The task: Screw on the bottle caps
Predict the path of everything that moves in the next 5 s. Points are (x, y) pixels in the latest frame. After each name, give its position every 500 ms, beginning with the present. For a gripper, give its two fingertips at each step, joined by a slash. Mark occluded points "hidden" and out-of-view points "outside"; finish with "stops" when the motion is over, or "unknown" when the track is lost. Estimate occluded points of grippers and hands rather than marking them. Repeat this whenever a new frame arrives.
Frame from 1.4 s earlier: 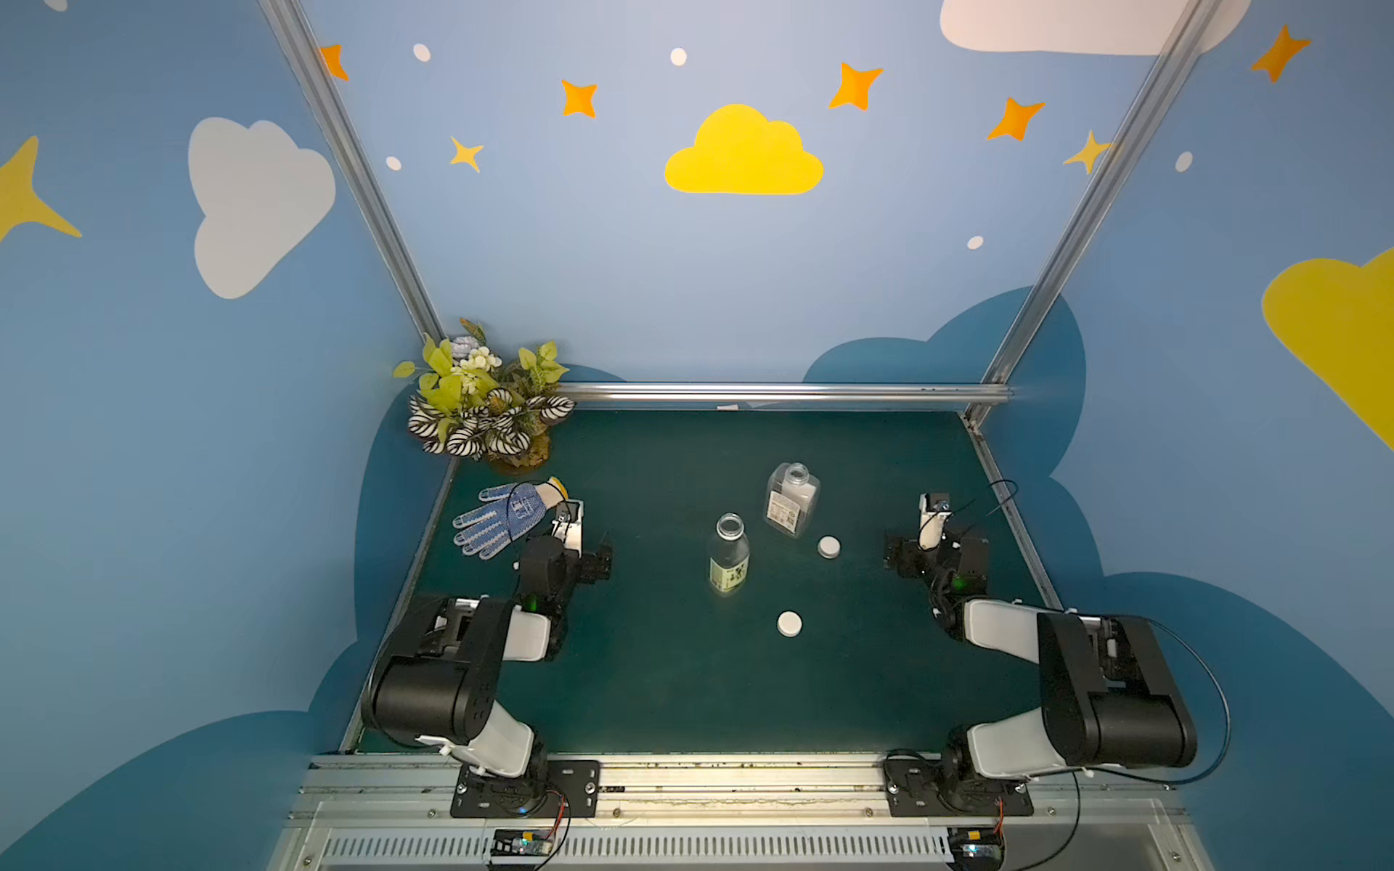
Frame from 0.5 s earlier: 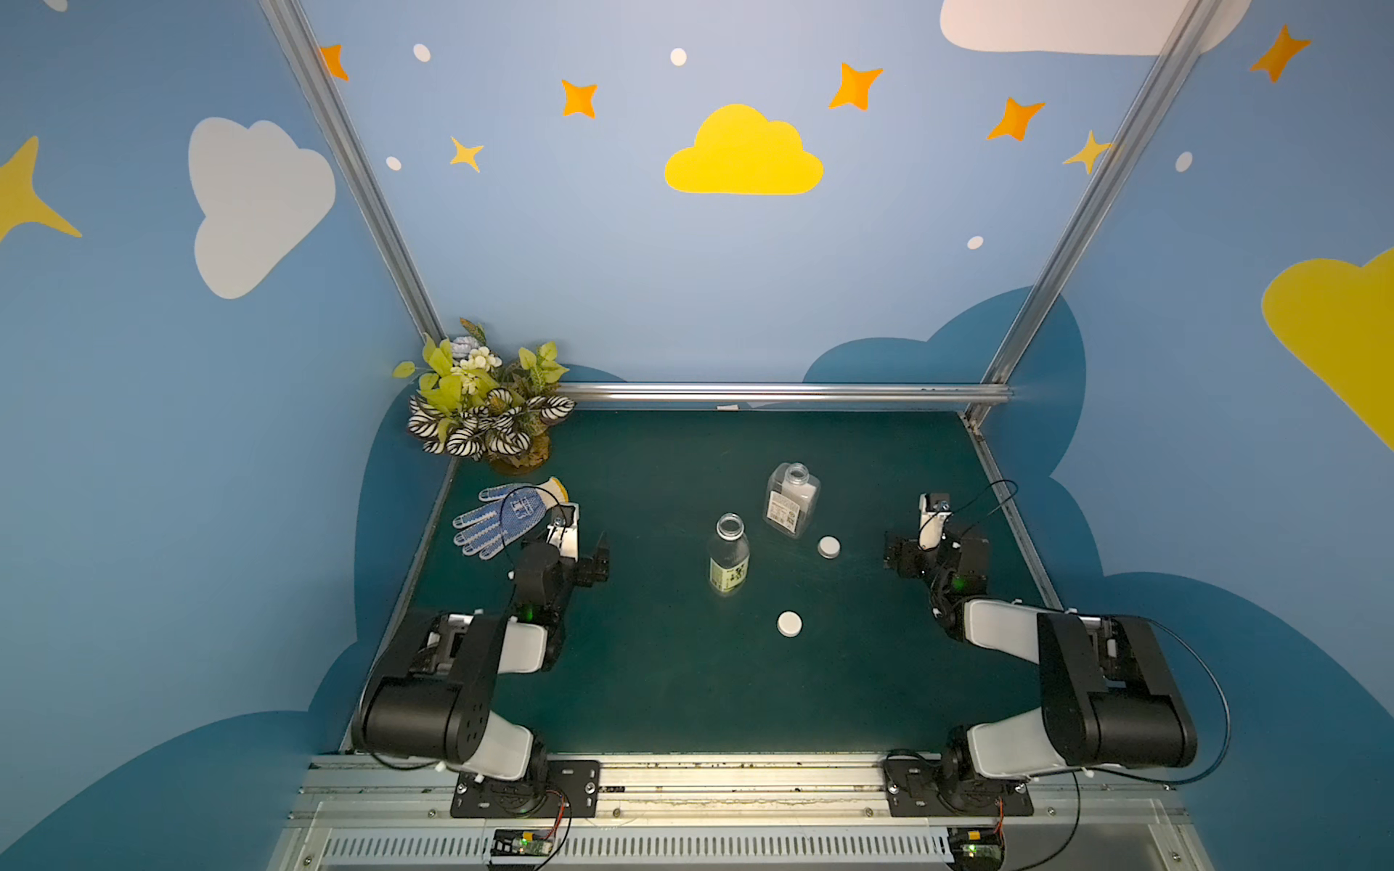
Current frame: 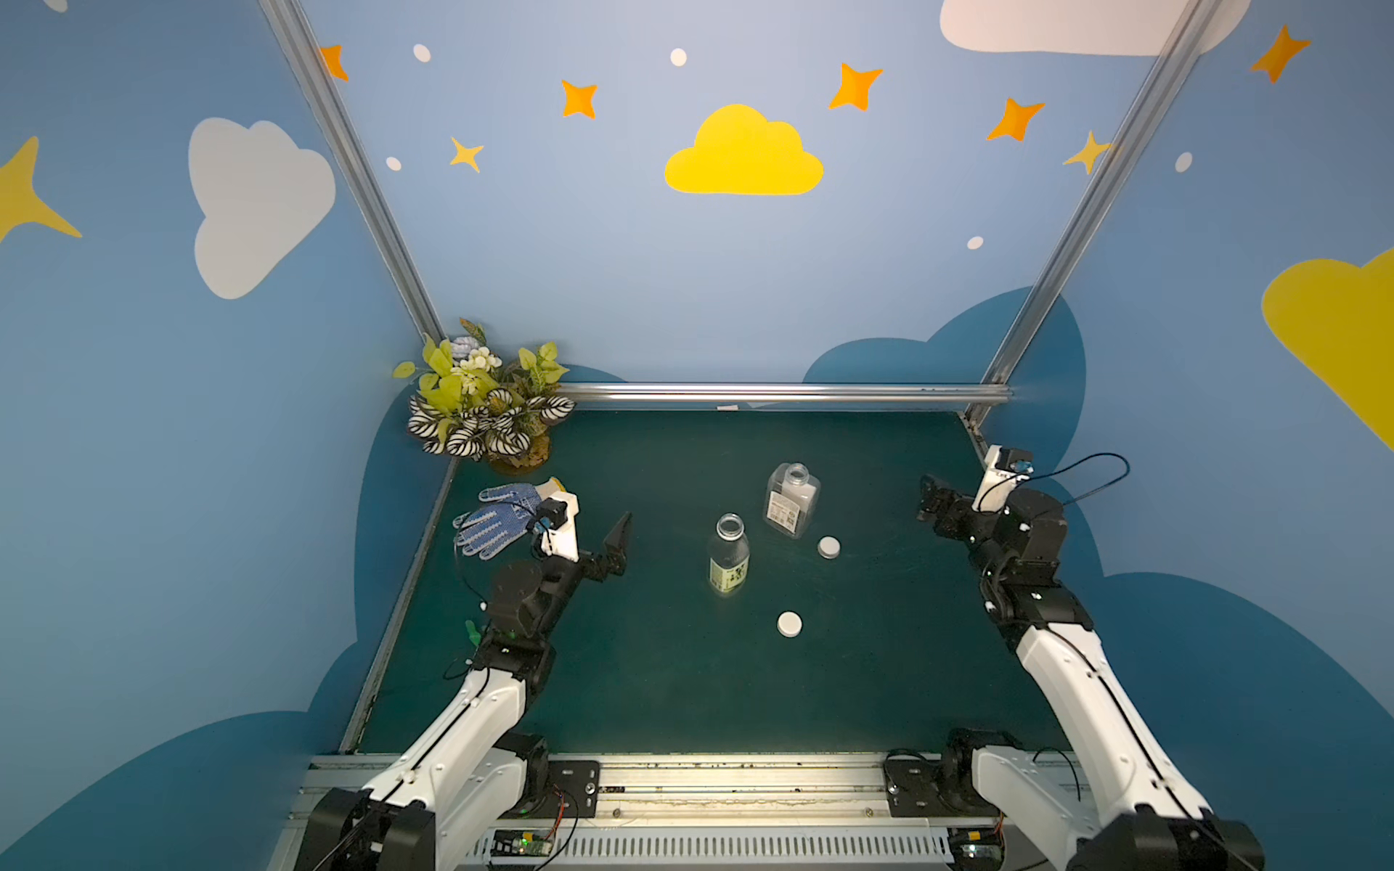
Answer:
left gripper: (630, 514)/(623, 547) (666, 531)/(677, 563) (702, 547)/(731, 580) (714, 550)/(743, 576) (716, 547)/(746, 572) (718, 550)/(748, 574) stops
right gripper: (919, 512)/(926, 477) (918, 524)/(922, 490) (917, 536)/(918, 503) (915, 540)/(915, 507) stops

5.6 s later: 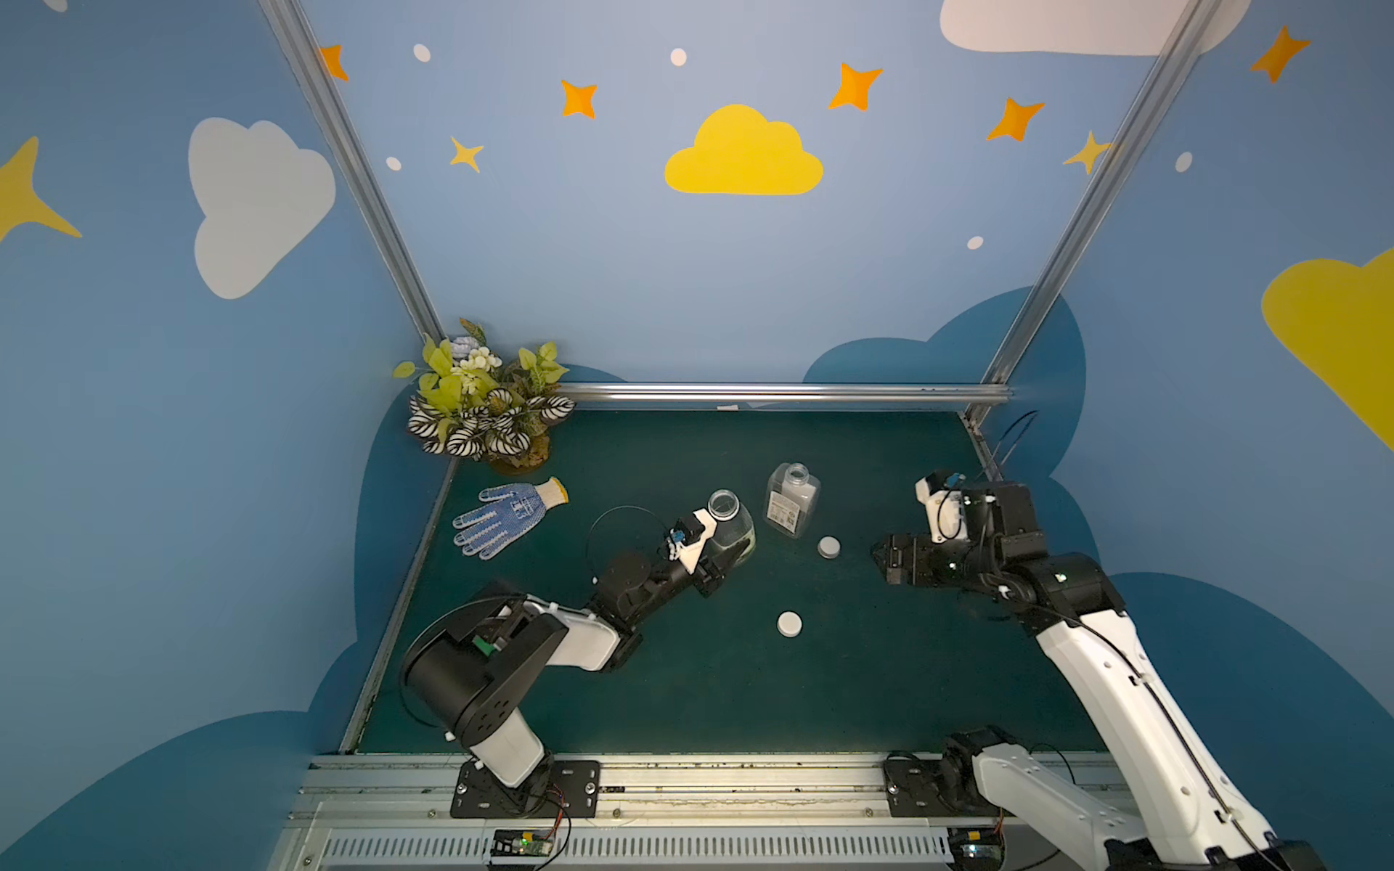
clear round bottle with green label: (730, 529) (696, 515) (671, 520) (664, 532) (665, 557) (680, 576) (712, 576) (768, 584) (802, 602) stops
large white bottle cap: (788, 623) (788, 623) (789, 624) (791, 625) (793, 627) (807, 619) (834, 593) (857, 562) (834, 560) hidden hidden
left gripper: (714, 527)/(747, 544) (680, 519)/(715, 532) (654, 525)/(691, 538) (647, 535)/(684, 547) (648, 562)/(683, 575) (662, 579)/(695, 596) (696, 575)/(727, 597) (754, 579)/(780, 606) (790, 595)/(811, 623) stops
right gripper: (878, 568)/(873, 549) (806, 621)/(816, 603) (776, 634)/(800, 623) (780, 631)/(804, 622) (782, 632)/(806, 624) (797, 624)/(820, 615) (826, 598)/(846, 589) (853, 568)/(866, 557) (828, 566)/(842, 556) (814, 569)/(832, 562) (810, 575)/(830, 571)

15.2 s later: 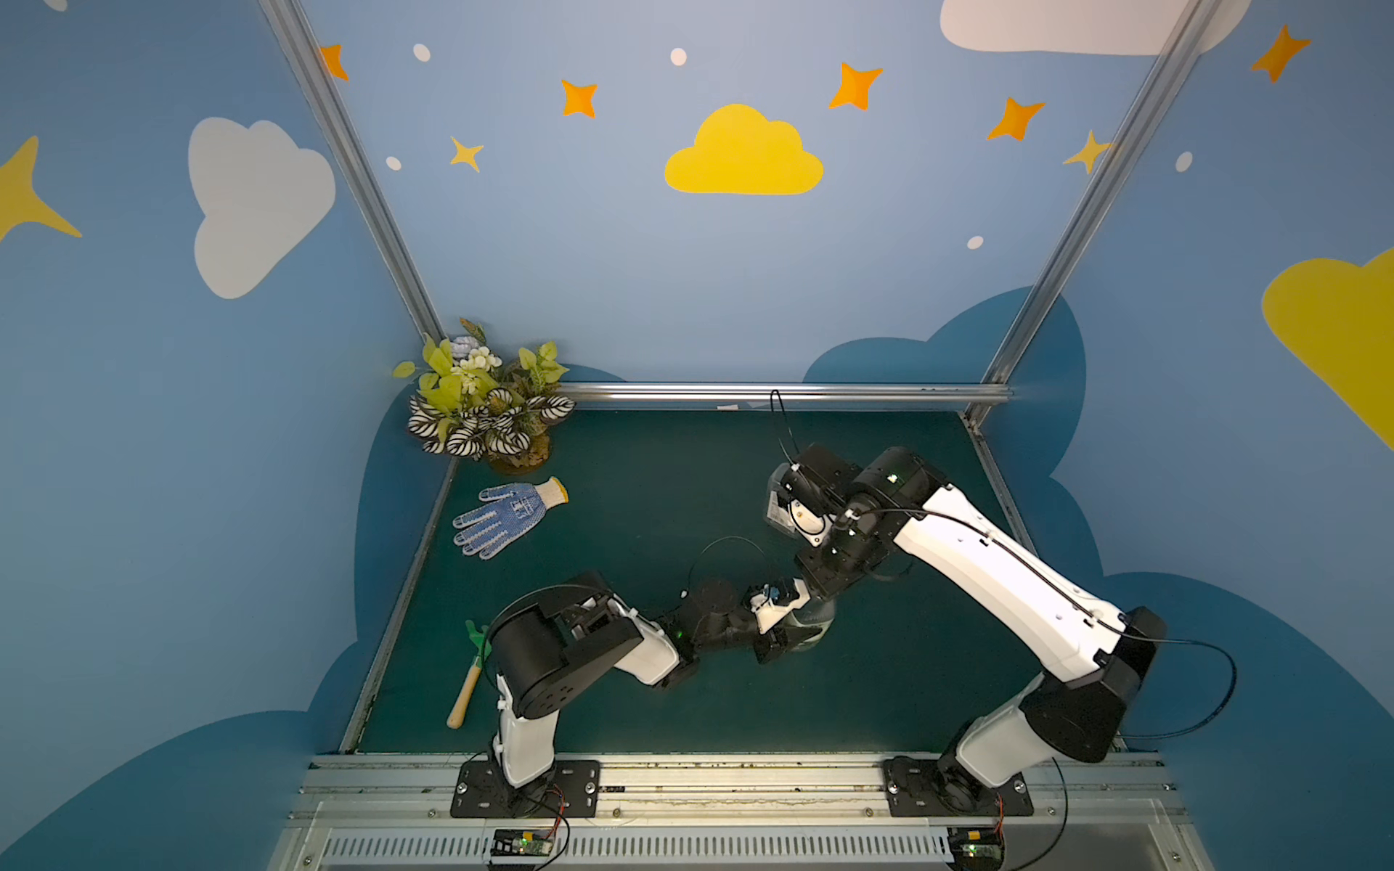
clear round bottle with green label: (810, 614) (804, 602) (797, 590) (786, 586) stops
left gripper: (799, 605)/(821, 631) (793, 593)/(816, 621) (786, 581)/(810, 610) (776, 578)/(799, 607) stops
right gripper: (810, 584)/(832, 597) (826, 566)/(834, 565) (841, 549)/(836, 533) (821, 561)/(811, 523) (804, 586)/(788, 520) (797, 576)/(787, 527) (791, 567)/(786, 533) (785, 566)/(790, 531) (778, 570)/(798, 521) (789, 564)/(807, 508) (794, 543)/(808, 490)

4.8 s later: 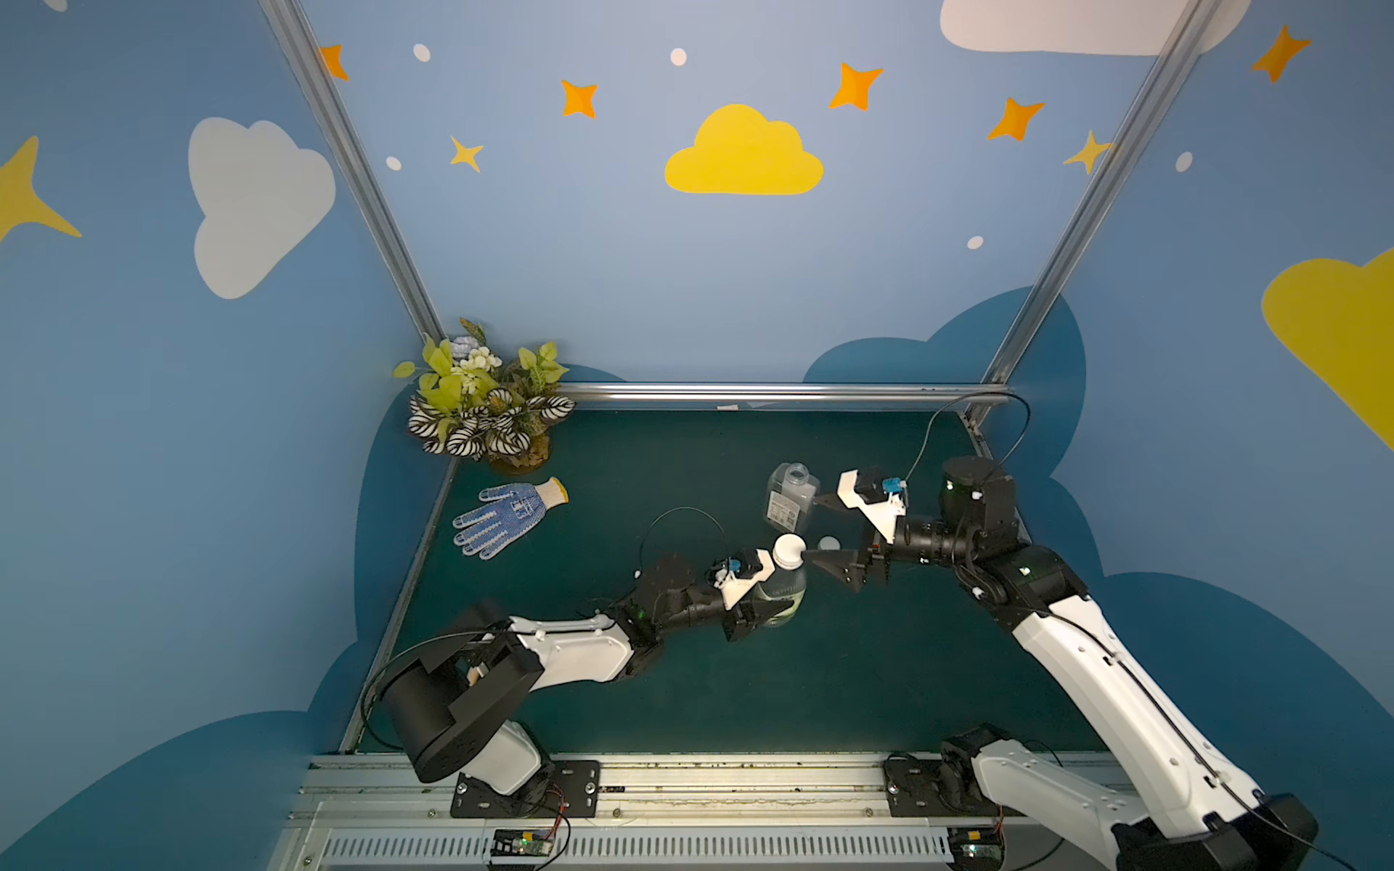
left gripper: (773, 577)/(795, 603) (773, 578)/(794, 605) (773, 581)/(793, 609) (773, 589)/(791, 617) (775, 596)/(792, 626) (775, 597)/(793, 627) (775, 596)/(793, 625) (771, 590)/(788, 618) (769, 584)/(788, 612) (780, 597)/(802, 627) (782, 599)/(804, 631)
right gripper: (802, 555)/(812, 501) (791, 537)/(808, 485) (800, 540)/(816, 489) (817, 585)/(822, 520) (798, 602)/(793, 538) (792, 592)/(786, 547) (788, 583)/(788, 553) (784, 577)/(788, 547) (780, 571)/(791, 542) (791, 586)/(793, 553) (795, 588)/(793, 555)

